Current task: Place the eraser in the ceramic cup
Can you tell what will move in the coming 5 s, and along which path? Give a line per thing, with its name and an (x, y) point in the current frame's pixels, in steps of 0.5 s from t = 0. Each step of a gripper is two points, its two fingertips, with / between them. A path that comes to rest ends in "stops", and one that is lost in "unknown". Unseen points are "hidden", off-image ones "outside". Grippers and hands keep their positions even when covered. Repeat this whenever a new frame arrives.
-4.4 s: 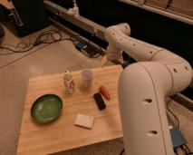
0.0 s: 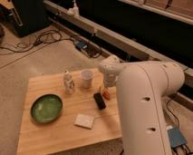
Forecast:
orange toy carrot: (105, 93) (105, 93) (108, 92) (108, 92) (107, 92) (107, 91) (107, 91) (107, 90) (107, 90) stops
robot's right gripper: (103, 94)/(120, 90) (107, 96)/(117, 93) (108, 97)/(116, 95) (103, 97)/(119, 92) (98, 97)/(115, 90) (91, 103)/(107, 96) (91, 103)/(107, 97) (94, 103)/(109, 97) (98, 100)/(103, 98) (99, 97)/(102, 95) (98, 98)/(102, 96)

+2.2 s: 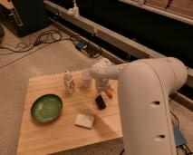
black eraser: (100, 101) (100, 101) (100, 101) (100, 100) (101, 100) (101, 100) (101, 100) (101, 100) (101, 100) (101, 99) (101, 91)
robot's right gripper: (96, 99)/(112, 92) (90, 103)/(106, 97) (93, 103)/(109, 97) (96, 102)/(107, 98) (99, 98)/(102, 97) (98, 97)/(102, 95) (97, 98)/(103, 95) (96, 99)/(104, 96) (96, 100)/(105, 96) (100, 98)/(101, 97) (100, 89)/(101, 89)

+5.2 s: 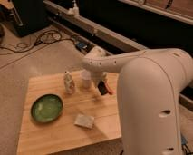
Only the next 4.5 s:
black eraser: (102, 87) (98, 78) (92, 70) (85, 68) (83, 69) (84, 71) (85, 72) (83, 74) (81, 81) (80, 83)
robot's right gripper: (101, 84)/(102, 84) (101, 75)/(102, 75) (90, 67)/(91, 66) (81, 65)/(82, 65) (83, 68)/(84, 67) (81, 70)/(84, 68) (77, 73)/(87, 66) (77, 75)/(87, 67) stops

